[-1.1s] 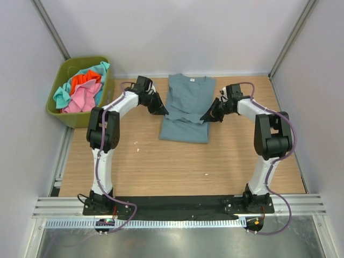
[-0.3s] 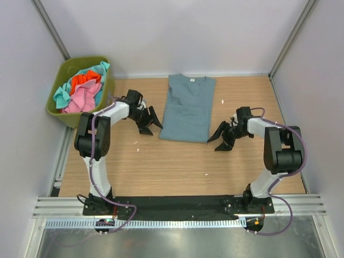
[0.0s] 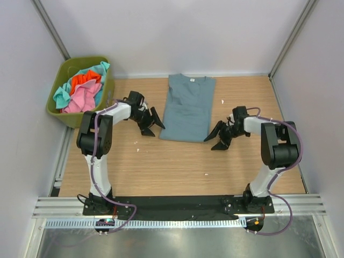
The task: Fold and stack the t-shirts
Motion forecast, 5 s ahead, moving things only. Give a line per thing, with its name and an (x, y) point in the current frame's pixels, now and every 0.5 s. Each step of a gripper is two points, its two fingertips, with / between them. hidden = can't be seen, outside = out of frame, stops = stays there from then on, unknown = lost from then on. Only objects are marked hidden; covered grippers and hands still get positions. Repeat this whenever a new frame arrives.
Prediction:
grey-blue t-shirt: (188, 109) (188, 109) (188, 112) (188, 114) (187, 107) (187, 101) (187, 100) (187, 100) (190, 99) (221, 95) (240, 94)
robot's left gripper: (156, 135)/(165, 128) (160, 136)/(168, 129) (164, 138)/(164, 138) (166, 132)/(166, 132) (166, 117)/(166, 117) (160, 81)/(173, 77) (155, 97)/(168, 95) (153, 94)/(165, 94) (147, 99)/(160, 101) (141, 106)/(155, 111) (142, 109)/(156, 114)
robot's right gripper: (205, 141)/(211, 149) (202, 137)/(206, 142) (205, 143)/(205, 143) (208, 139)/(209, 139) (208, 123)/(208, 123) (207, 85)/(213, 91) (206, 95)/(213, 100) (206, 98)/(212, 103) (209, 99)/(209, 99) (244, 87)/(244, 88) (260, 90)/(261, 90)

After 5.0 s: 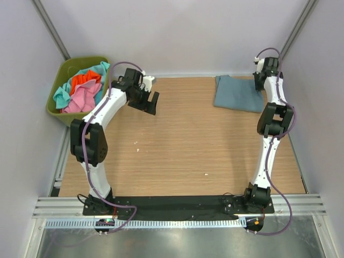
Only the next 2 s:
grey-blue t-shirt: (239, 94) (254, 90) (255, 89) stops
robot's left gripper: (142, 109)/(156, 114) (149, 110)/(163, 119) (149, 111)/(163, 120) (140, 92)/(156, 102) (119, 97)/(138, 105)
robot's right gripper: (259, 90)/(260, 90) (273, 86)/(274, 85) (268, 81)/(280, 79) (257, 55)/(277, 53) (202, 102)/(220, 96)

